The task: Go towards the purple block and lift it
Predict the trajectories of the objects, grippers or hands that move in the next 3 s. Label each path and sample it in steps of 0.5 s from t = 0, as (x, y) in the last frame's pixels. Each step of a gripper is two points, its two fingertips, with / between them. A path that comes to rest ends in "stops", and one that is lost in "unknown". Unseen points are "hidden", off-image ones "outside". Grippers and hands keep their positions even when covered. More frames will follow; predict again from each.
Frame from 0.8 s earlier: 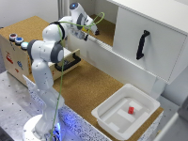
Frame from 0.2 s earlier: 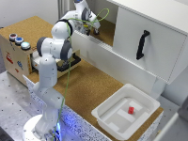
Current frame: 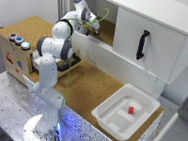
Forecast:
purple block: (96, 32) (96, 32) (96, 32) (96, 31) (96, 30) (92, 33) (90, 34)
gripper: (96, 29)/(90, 26) (98, 31)/(92, 27) (98, 32)/(92, 28) (97, 31)/(95, 29) (97, 28)/(94, 27) (94, 29)/(91, 27) (89, 34)/(86, 33)

